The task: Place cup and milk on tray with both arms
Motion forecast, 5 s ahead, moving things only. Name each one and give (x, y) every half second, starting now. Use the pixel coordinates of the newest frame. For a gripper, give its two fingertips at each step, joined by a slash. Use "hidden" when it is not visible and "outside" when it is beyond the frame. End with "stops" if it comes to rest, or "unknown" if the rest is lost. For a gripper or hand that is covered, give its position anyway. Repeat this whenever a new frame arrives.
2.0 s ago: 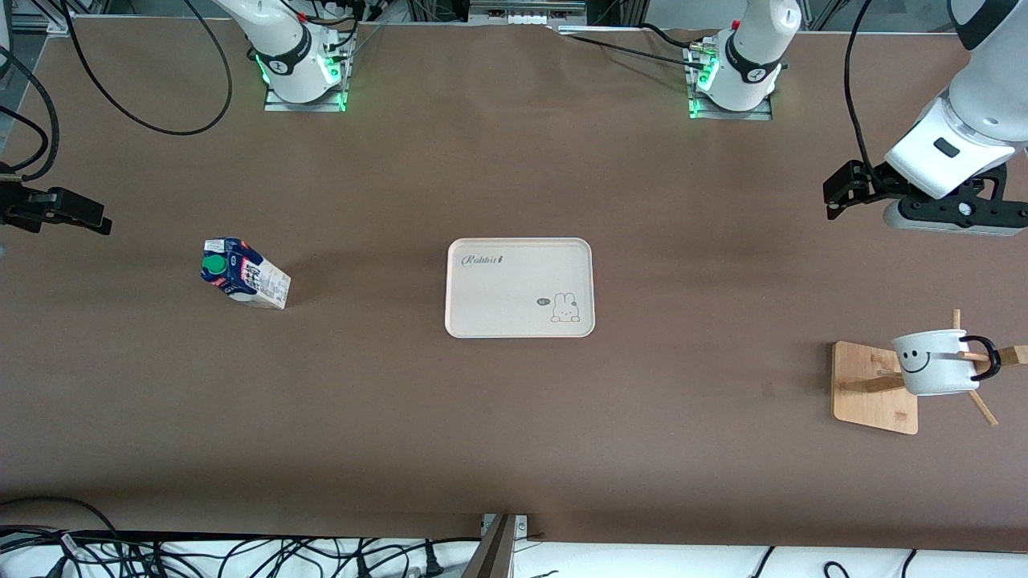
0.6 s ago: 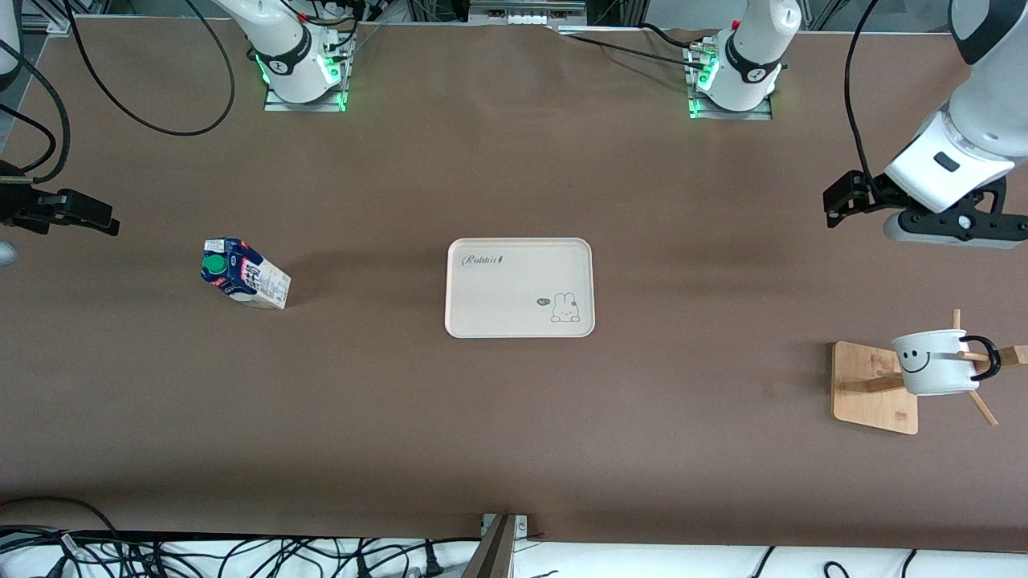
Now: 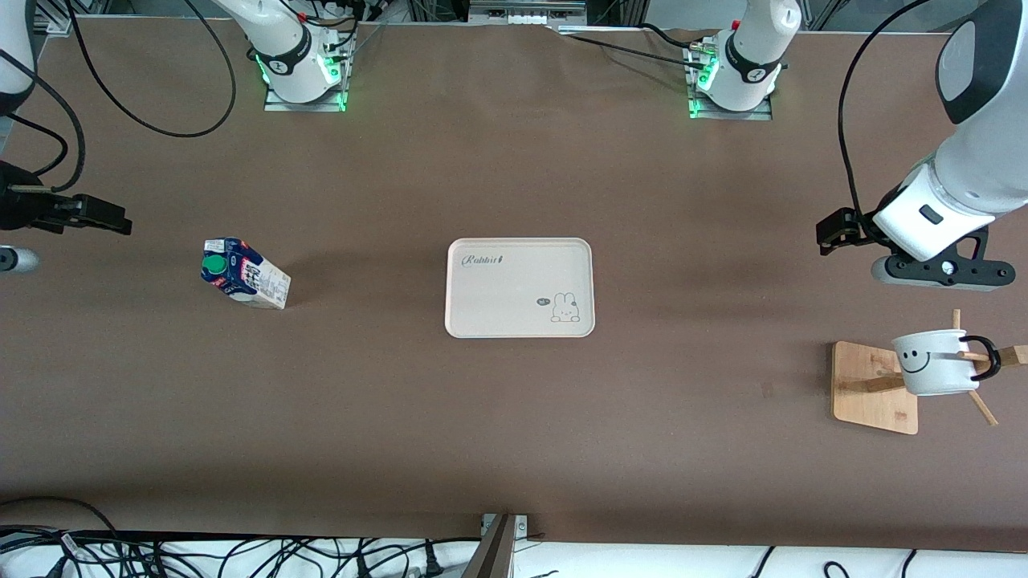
white smiley mug: (940, 361) (940, 361) (940, 361) (940, 361) (940, 362) (942, 367) (944, 368) (931, 358) (903, 328) (823, 289) (760, 260)
robot's left gripper: (825, 249)/(890, 254) (840, 271)/(901, 265) (867, 302)/(919, 288) (890, 326)/(928, 308) (889, 344)/(923, 324) (903, 355)/(920, 345) (908, 353)/(911, 352) (898, 342)/(901, 341) (871, 307)/(874, 306) (806, 249)/(811, 249) (696, 221)/(701, 221)
robot's right gripper: (66, 228)/(127, 229) (126, 256)/(181, 255) (164, 268)/(212, 268) (183, 270)/(229, 269) (196, 274)/(241, 274) (198, 267)/(242, 266) (192, 252)/(235, 249) (196, 250)/(239, 247) (198, 251)/(241, 248) (187, 251)/(229, 251) (188, 252)/(229, 253)

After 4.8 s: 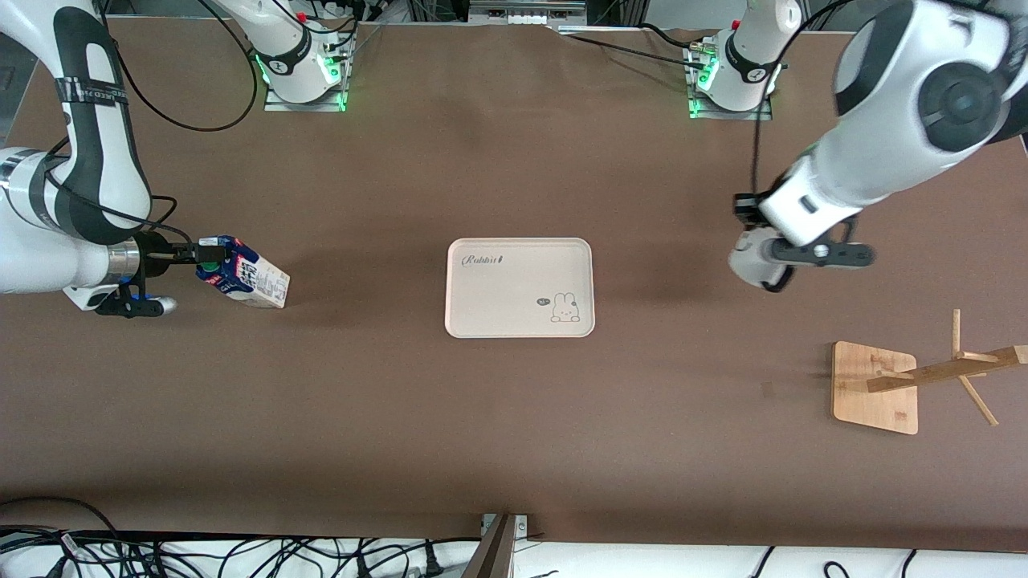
blue and white milk carton: (244, 271) (242, 271) (239, 268) (235, 262) (246, 255) (282, 246) (320, 239) (371, 254) (423, 269) (459, 279) (463, 277)
white smiley mug: (760, 260) hidden hidden hidden hidden hidden (567, 265) stops
robot's left gripper: (751, 225)/(755, 225) (619, 227)/(623, 226) (533, 250)/(537, 249) (536, 257)/(539, 256) (534, 271)/(559, 261) (550, 269)/(595, 252) (639, 249)/(694, 241) (745, 231)/(807, 233) (827, 205)/(896, 214) (829, 210)/(897, 217) (834, 211)/(902, 216)
robot's right gripper: (187, 252)/(228, 252) (197, 254)/(229, 254) (204, 254)/(229, 254) (202, 251)/(226, 250) (191, 238)/(215, 237) (231, 228)/(257, 229) (285, 212)/(312, 212) (365, 209)/(391, 203) (418, 235)/(442, 231) (436, 248)/(459, 246) (448, 243)/(471, 240)

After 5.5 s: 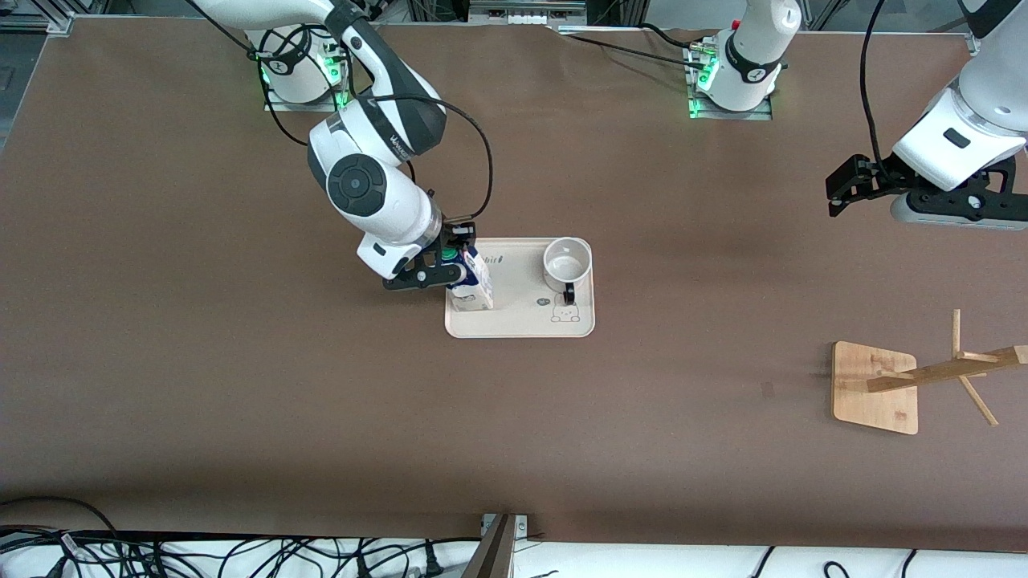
robot's right gripper: (439, 250)/(462, 247) (440, 243)/(462, 239) (433, 252)/(472, 244) (442, 255)/(486, 245) (431, 229)/(480, 219) (329, 208)/(388, 209) (208, 228)/(272, 232) (108, 247)/(171, 255) (49, 253)/(112, 262) (22, 234)/(85, 246) (42, 231)/(106, 241)

